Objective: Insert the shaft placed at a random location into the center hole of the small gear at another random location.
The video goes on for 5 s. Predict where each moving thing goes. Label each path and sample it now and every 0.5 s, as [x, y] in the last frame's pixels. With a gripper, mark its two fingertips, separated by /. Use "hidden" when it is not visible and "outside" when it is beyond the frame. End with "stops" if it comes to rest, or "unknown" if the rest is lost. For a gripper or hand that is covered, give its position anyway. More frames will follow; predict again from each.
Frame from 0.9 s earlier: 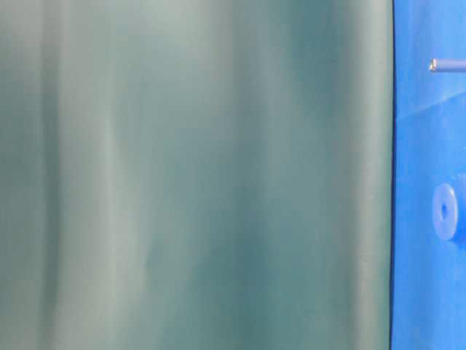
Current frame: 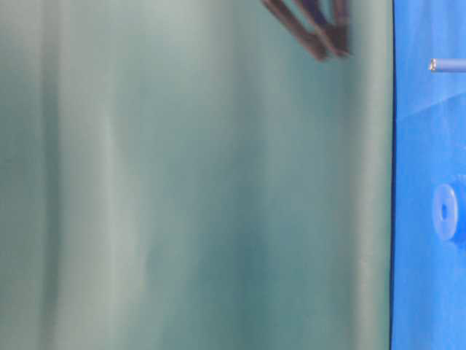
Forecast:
light blue metal shaft: [459, 66] [459, 66] [459, 66] [446, 68] [400, 82] [394, 130] [389, 177] [392, 215] [417, 217] [408, 216] [373, 216]
black robot gripper: [344, 55]/[323, 58] [400, 67]/[379, 66] [443, 75]/[426, 73] [426, 76]/[418, 76] [378, 91]/[373, 90] [373, 138]/[368, 138] [368, 186]/[364, 185] [372, 225]/[368, 223] [397, 232]/[392, 230] [387, 229]/[383, 227] [352, 228]/[348, 226]

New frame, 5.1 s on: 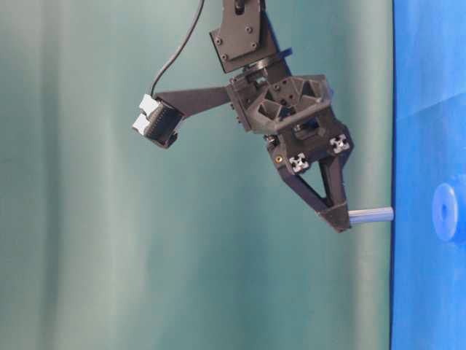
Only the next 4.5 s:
light blue metal shaft: [366, 216] [416, 215] [451, 211] [462, 211] stops
black robot gripper: [344, 228]/[340, 226] [396, 229]/[391, 227] [430, 224]/[426, 222] [441, 222]/[436, 220] [443, 223]/[434, 217] [419, 225]/[408, 216] [381, 226]/[370, 216] [353, 226]/[342, 215] [349, 193]/[334, 185] [350, 153]/[331, 146]

